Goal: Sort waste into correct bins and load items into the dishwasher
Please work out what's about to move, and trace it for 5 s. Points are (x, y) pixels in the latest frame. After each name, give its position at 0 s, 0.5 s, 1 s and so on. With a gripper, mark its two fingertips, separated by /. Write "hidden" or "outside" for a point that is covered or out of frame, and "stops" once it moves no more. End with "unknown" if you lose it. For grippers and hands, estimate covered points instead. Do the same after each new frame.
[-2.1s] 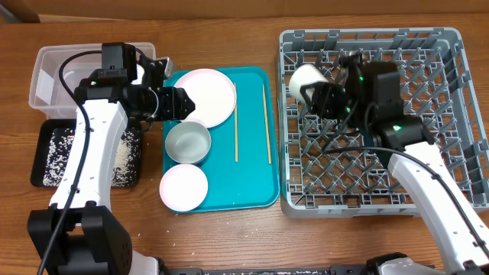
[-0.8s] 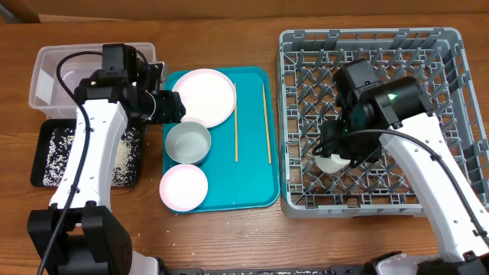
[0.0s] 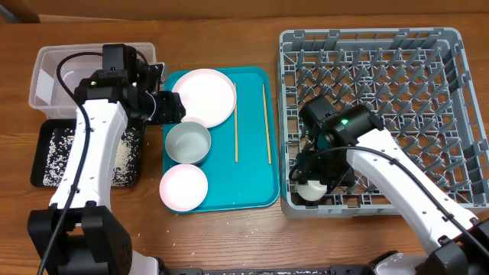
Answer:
grey bowl: (188, 143) (188, 143) (188, 143) (188, 143) (192, 135) (211, 98) (249, 50) (327, 32) (330, 47) (321, 50) (308, 62)
robot's left gripper: (163, 114)/(184, 112) (162, 114)/(183, 112) (116, 91)/(153, 88) (81, 98)/(128, 89) stops
robot's right gripper: (302, 182)/(333, 182) (291, 170)/(330, 169) (249, 103)/(283, 98) (204, 131)/(229, 124) (210, 144)/(223, 141) (218, 140)/(218, 140) (286, 50)/(287, 50) (347, 32)/(347, 31) (346, 44)/(346, 44) (338, 49)/(339, 49) (311, 60)/(323, 50)

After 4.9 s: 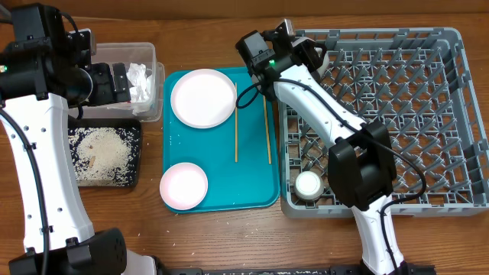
grey bowl: (310, 59) (301, 73) (298, 78) (298, 78) (298, 78) (298, 78) hidden hidden hidden hidden hidden
small pink bowl: (183, 186) (183, 186) (183, 186) (183, 186) (184, 180) (207, 159) (300, 86) (342, 73) (347, 71) (342, 84) (337, 97)
robot's right gripper: (314, 58)/(326, 50) (275, 75)/(292, 63) (221, 105)/(248, 90) (192, 175)/(214, 159) (203, 171)/(207, 168) (218, 152)/(218, 152) (330, 83)/(331, 83) (363, 78)/(363, 78) (361, 71)/(362, 71) (351, 96)/(351, 96) (351, 99)/(351, 99)

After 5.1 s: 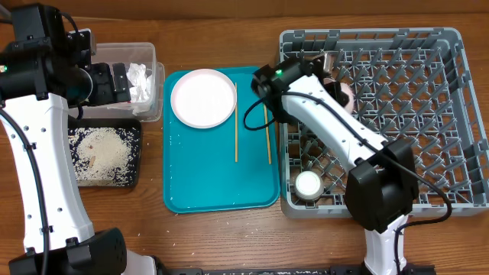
small pink bowl: (336, 99) (329, 97) (345, 83) (347, 91) (341, 99) (330, 102) (329, 102) (335, 102) (334, 103) (330, 108) (317, 117)
robot's right gripper: (347, 100)/(347, 100) (337, 95)/(337, 95) (358, 78)/(358, 78) (361, 99)/(362, 98) (356, 101)/(357, 101) (343, 109)/(343, 109) (344, 105)/(344, 105) (350, 107)/(350, 107) (348, 109)/(348, 109) (349, 105)/(349, 105) (330, 116)/(336, 114)

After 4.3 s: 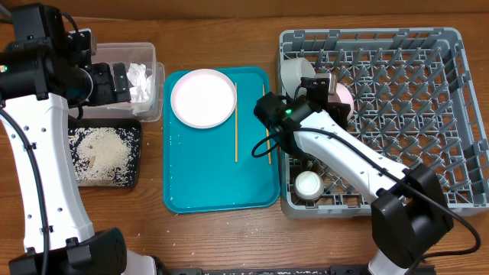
small pink bowl: (335, 104) (322, 113) (309, 123) (302, 133) (301, 137) stops
pink plate: (203, 98) (203, 98) (203, 98) (203, 98) (203, 98) (203, 98) (203, 98) (203, 102) (215, 112) (275, 82) (335, 52)
wooden chopstick: (235, 122) (235, 122) (235, 122) (235, 122) (235, 122) (235, 122) (244, 123) (257, 125) stops
robot's right gripper: (350, 108)/(351, 108) (345, 108)/(345, 108) (314, 131)/(337, 115) (278, 117)/(314, 105) (225, 90)/(258, 88) (226, 105)/(245, 107) (224, 115)/(237, 117) (229, 118)/(230, 118) (248, 111)/(249, 111) (300, 62)/(300, 62) (376, 53)/(377, 53)

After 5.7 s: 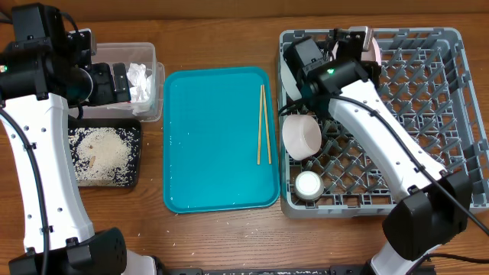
pink plate: (357, 72) (354, 82) (348, 97) stops
wooden chopstick: (261, 125) (261, 125) (261, 125) (261, 125) (261, 125) (261, 125) (257, 126) (238, 127) (236, 127) stops
robot's right gripper: (379, 72)/(380, 72) (376, 82)/(377, 82) (347, 86)/(372, 85) (274, 69)/(298, 68) (240, 120)/(259, 118) (249, 127)/(265, 127) (252, 132)/(261, 131) (245, 133)/(245, 133) (242, 89)/(248, 88) (234, 117)/(247, 112) (228, 123)/(239, 119)

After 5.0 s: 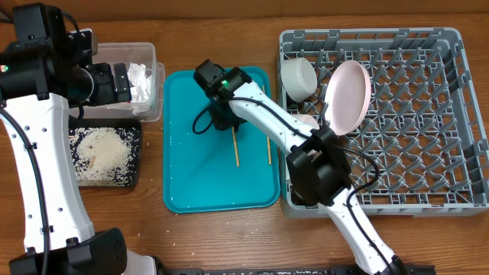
wooden chopstick: (233, 128) (233, 126) (238, 118) (298, 58) (333, 139) (336, 153) (338, 167) hidden (338, 167) (338, 167) hidden
wooden chopstick: (267, 125) (267, 125) (267, 125) (267, 125) (267, 125) (267, 125) (267, 125) (267, 125) (267, 125) (267, 125) (259, 110)
robot's right gripper: (228, 123)/(239, 119) (234, 124)/(234, 124) (239, 107)/(239, 107) (303, 57)/(303, 57) (336, 130)/(336, 130) (339, 144)/(346, 143) (305, 98)/(317, 96) (236, 123)/(253, 116) (249, 130)/(264, 124) (257, 125)/(272, 120) (253, 133)/(265, 129)

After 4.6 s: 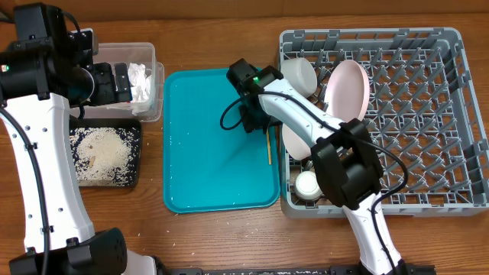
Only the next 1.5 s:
wooden chopstick: (267, 125) (258, 107) (248, 89) (243, 79)
robot's right gripper: (255, 127)/(271, 122) (258, 131)/(259, 131) (249, 116)/(249, 116) (266, 64)/(266, 64)

